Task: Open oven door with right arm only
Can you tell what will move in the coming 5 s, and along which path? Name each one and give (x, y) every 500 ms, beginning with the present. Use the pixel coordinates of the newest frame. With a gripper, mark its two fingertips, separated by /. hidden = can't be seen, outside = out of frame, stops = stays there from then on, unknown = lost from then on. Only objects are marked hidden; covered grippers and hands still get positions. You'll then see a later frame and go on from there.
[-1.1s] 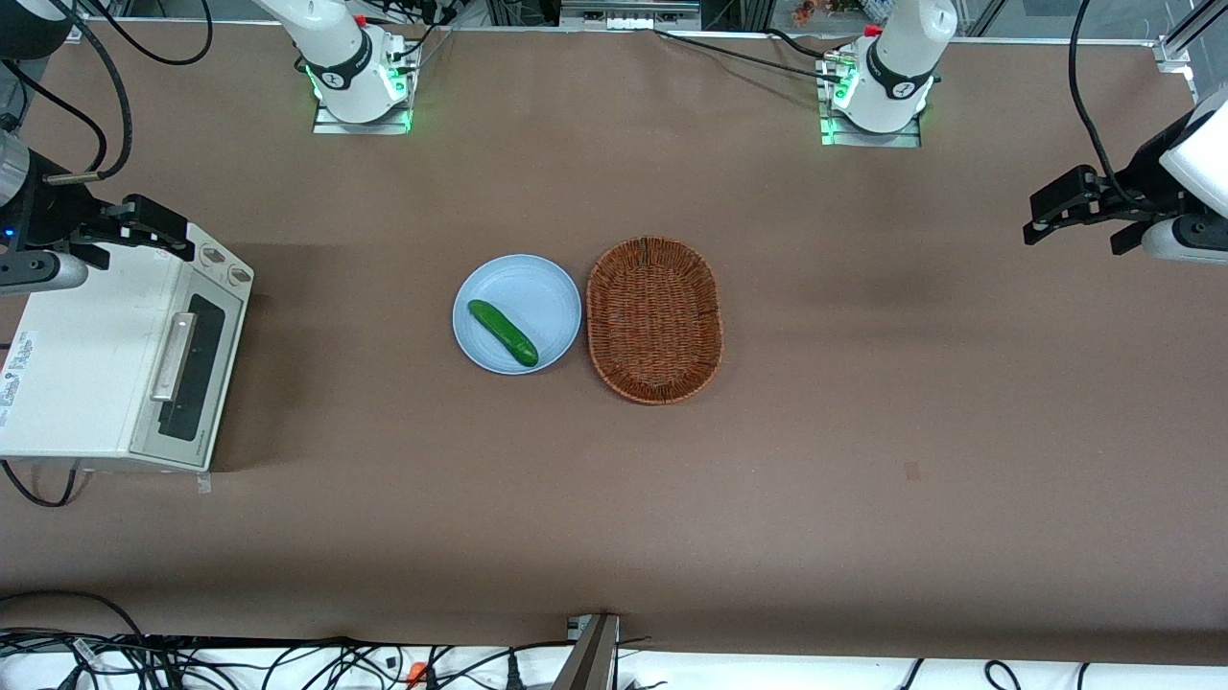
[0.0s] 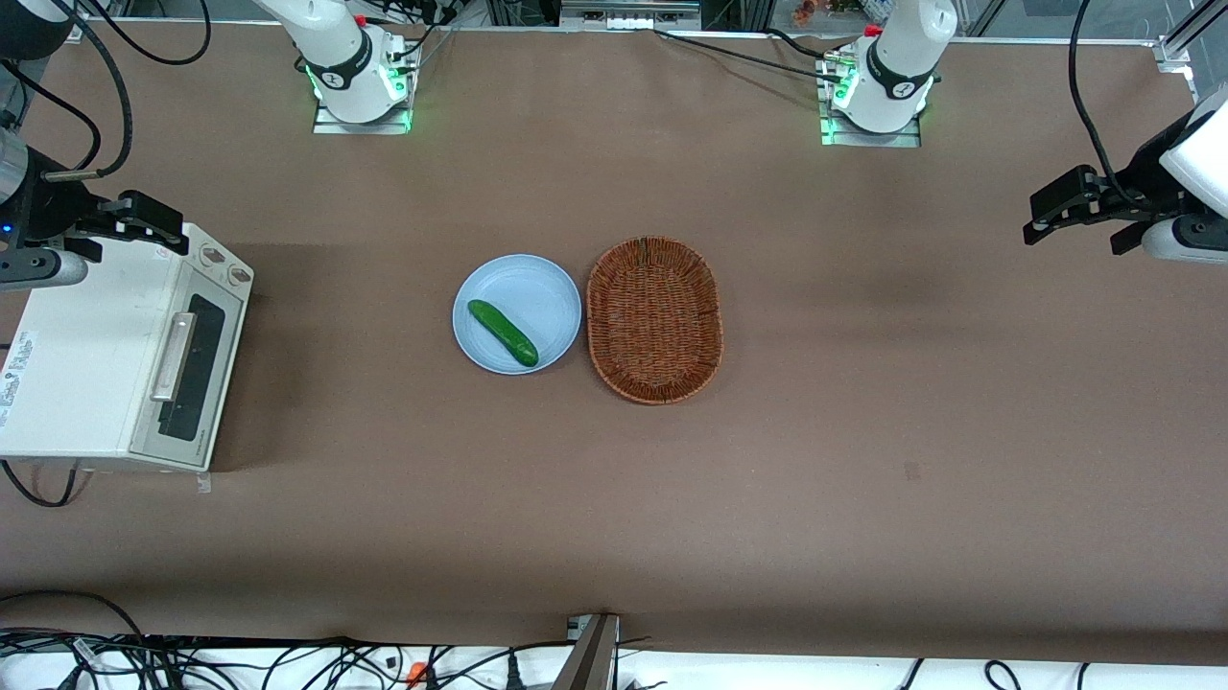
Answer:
oven door with window: (188, 370) (188, 370) (188, 370) (188, 370) (188, 370) (188, 370) (188, 370) (201, 372) (230, 377) (260, 382) (265, 384)
left gripper: (188, 253)/(184, 238) (189, 258)/(186, 241) (190, 263)/(187, 245) (191, 289)/(189, 271) (193, 342)/(193, 330) (187, 360)/(187, 349) (184, 363)/(184, 355) (221, 374)/(221, 366) (287, 392)/(287, 384) (336, 398)/(337, 388) (292, 339)/(292, 324)

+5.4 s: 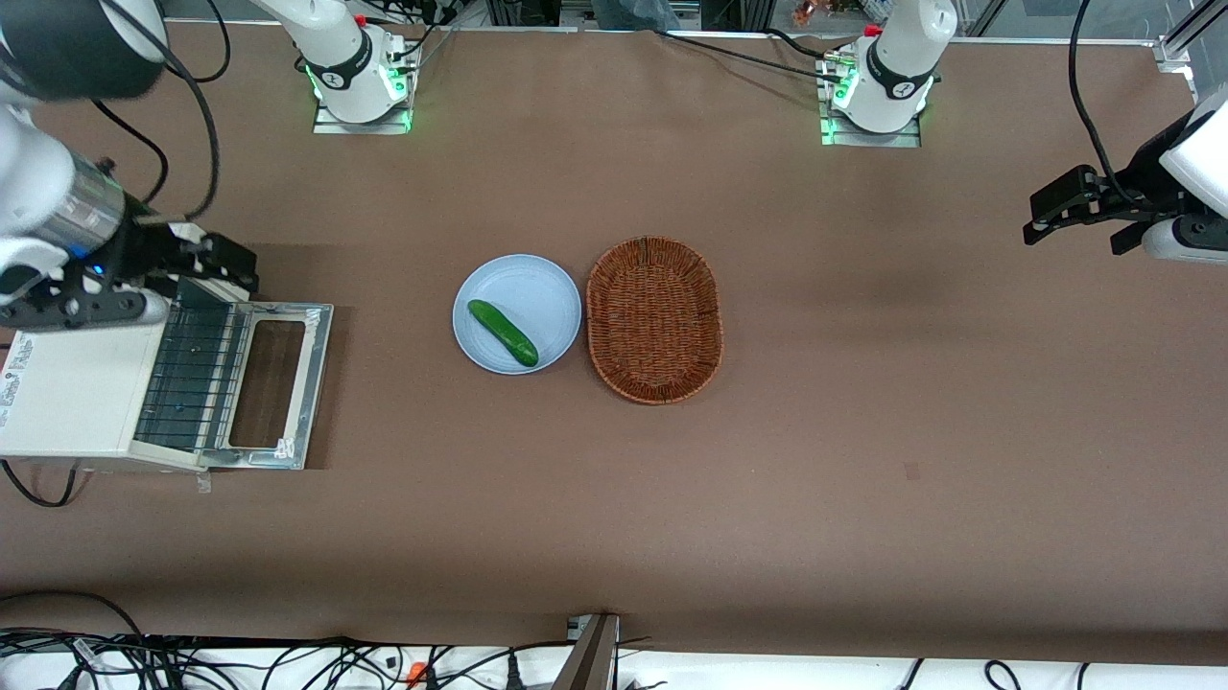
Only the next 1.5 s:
left gripper: (257, 291)/(255, 272) (235, 270)/(233, 253) (212, 249)/(210, 233) (196, 234)/(194, 219)

